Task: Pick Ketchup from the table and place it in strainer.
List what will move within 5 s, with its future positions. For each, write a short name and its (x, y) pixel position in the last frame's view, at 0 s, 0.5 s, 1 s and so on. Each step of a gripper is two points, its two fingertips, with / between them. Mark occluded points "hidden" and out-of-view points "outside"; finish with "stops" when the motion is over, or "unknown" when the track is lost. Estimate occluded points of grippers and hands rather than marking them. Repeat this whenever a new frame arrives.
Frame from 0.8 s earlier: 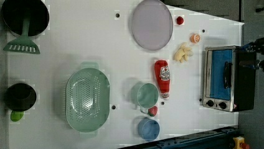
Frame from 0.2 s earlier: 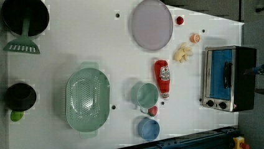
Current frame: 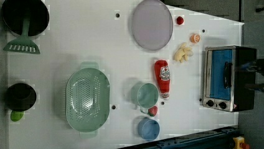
red plush ketchup bottle: (163, 77) (163, 77) (163, 77) (163, 77) (165, 76) (170, 74) (185, 68) (172, 72) (128, 91) (95, 96) (87, 95)
black two-finger robot gripper: (237, 68)/(245, 86) (191, 74)/(193, 79) (172, 76)/(173, 78) (161, 78)/(164, 79) (158, 78)/(162, 79) (161, 76)/(165, 77) (173, 70)/(176, 71) (159, 74)/(162, 76) (115, 93)/(119, 95) (91, 98)/(95, 99) (109, 93)/(112, 94)

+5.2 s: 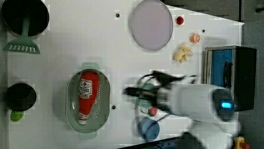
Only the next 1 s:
black two-finger robot gripper: (123, 91)/(126, 92) (207, 67)/(215, 83) outside

